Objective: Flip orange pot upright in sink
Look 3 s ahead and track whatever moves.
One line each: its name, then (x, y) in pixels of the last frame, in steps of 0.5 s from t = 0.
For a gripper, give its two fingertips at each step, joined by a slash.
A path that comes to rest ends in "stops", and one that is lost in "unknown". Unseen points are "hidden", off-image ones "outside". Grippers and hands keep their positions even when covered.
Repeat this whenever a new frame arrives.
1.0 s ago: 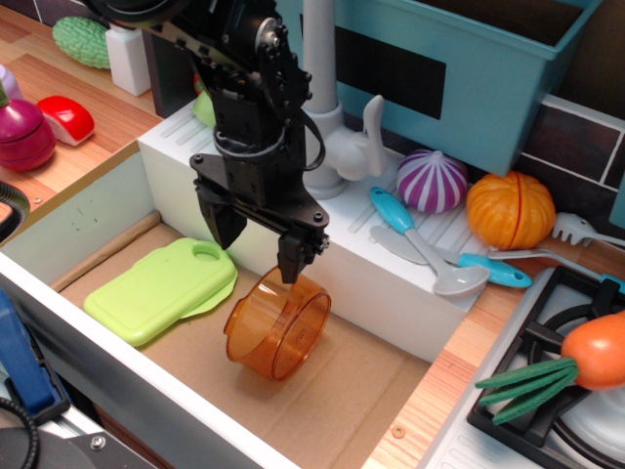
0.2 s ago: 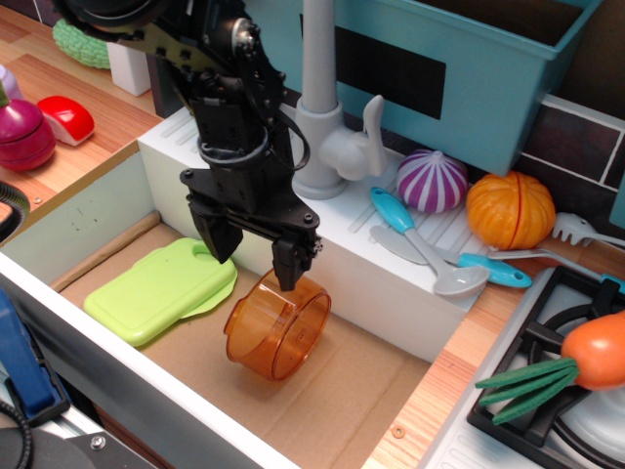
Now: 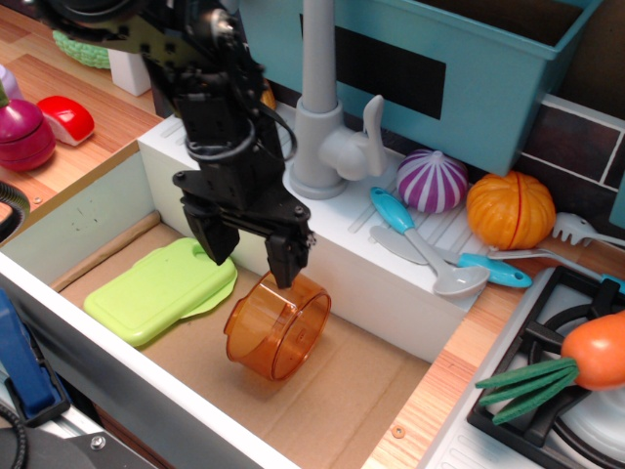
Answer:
translucent orange pot: (278, 323) (278, 323) (278, 323) (279, 324) (282, 325) (273, 316) (262, 309)
black robot gripper: (220, 264)/(282, 287) (226, 272)/(287, 286) (232, 279)/(292, 285) (243, 294)/(295, 295) (268, 299)/(292, 300) (289, 311)/(299, 314) (294, 327)/(307, 332)

